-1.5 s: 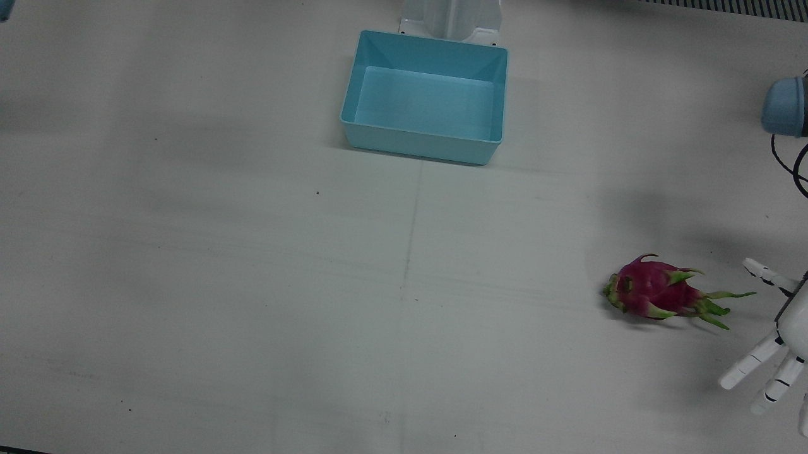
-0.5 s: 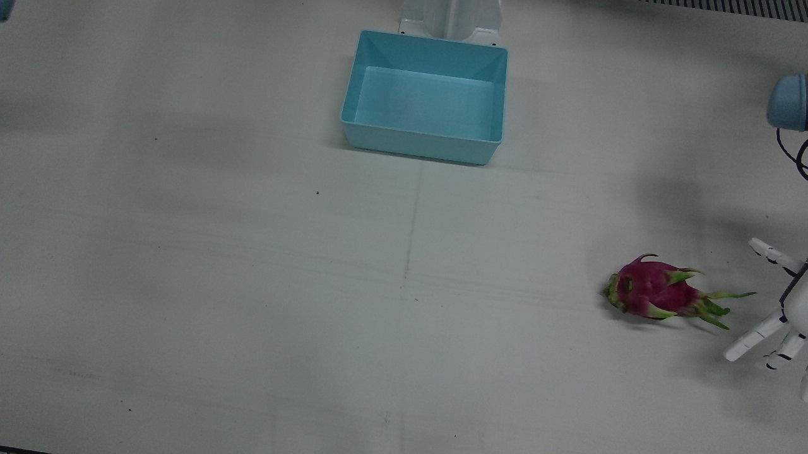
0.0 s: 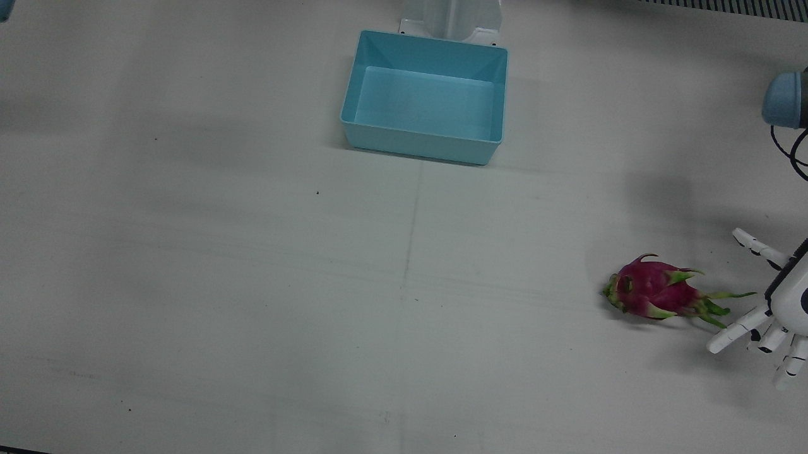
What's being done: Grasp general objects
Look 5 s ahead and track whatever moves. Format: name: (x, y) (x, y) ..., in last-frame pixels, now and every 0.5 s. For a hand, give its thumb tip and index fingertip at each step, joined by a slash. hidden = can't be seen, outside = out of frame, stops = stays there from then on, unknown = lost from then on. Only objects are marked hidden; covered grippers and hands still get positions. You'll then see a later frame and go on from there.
pink dragon fruit: (659, 290) (659, 290) (659, 290) (659, 290) (659, 290) (659, 290) (655, 277) (651, 266) stops
white five-fingered robot hand: (737, 233)/(712, 349) (721, 235)/(699, 349) (704, 236)/(686, 349) (688, 235)/(669, 344) (681, 229)/(661, 337) (677, 222)/(655, 330) (663, 215)/(633, 322) (652, 210)/(616, 315) (655, 211)/(621, 315) stops

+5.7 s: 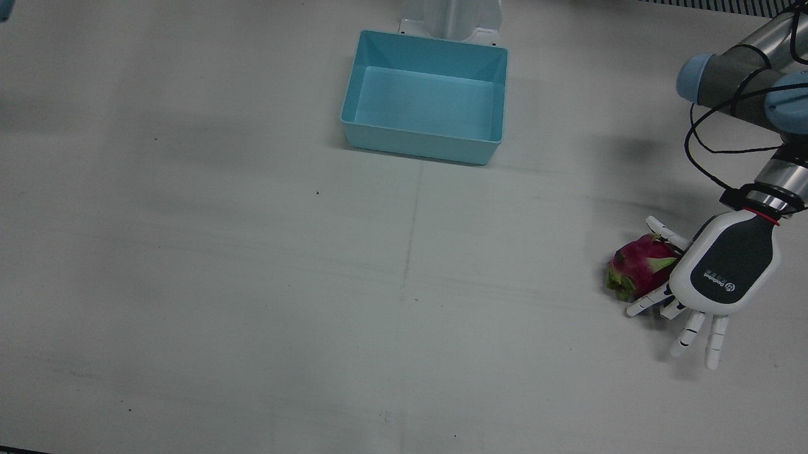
pink dragon fruit: (650, 265) (652, 263) (651, 258) (642, 242) (632, 227) (622, 205) (608, 158) (593, 111) (573, 79) (538, 63) (482, 33)
white five-fingered robot hand: (650, 219)/(630, 313) (650, 217)/(641, 306) (649, 212)/(647, 297) (643, 196)/(639, 280) (637, 180)/(631, 264) (631, 157)/(621, 242) (625, 109)/(599, 196) (620, 61)/(578, 151) (605, 28)/(555, 119) (572, 16)/(522, 102) (518, 3)/(468, 72)

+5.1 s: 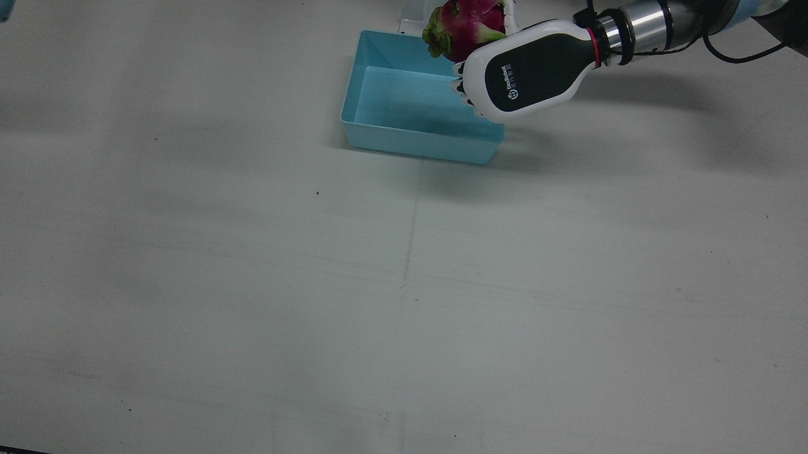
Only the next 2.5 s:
pink dragon fruit: (471, 26) (454, 51) (437, 75) (423, 95) (421, 100) (419, 103)
white five-fingered robot hand: (508, 0)/(457, 66) (487, 0)/(433, 55) (466, 0)/(409, 44) (449, 0)/(390, 35) outside outside

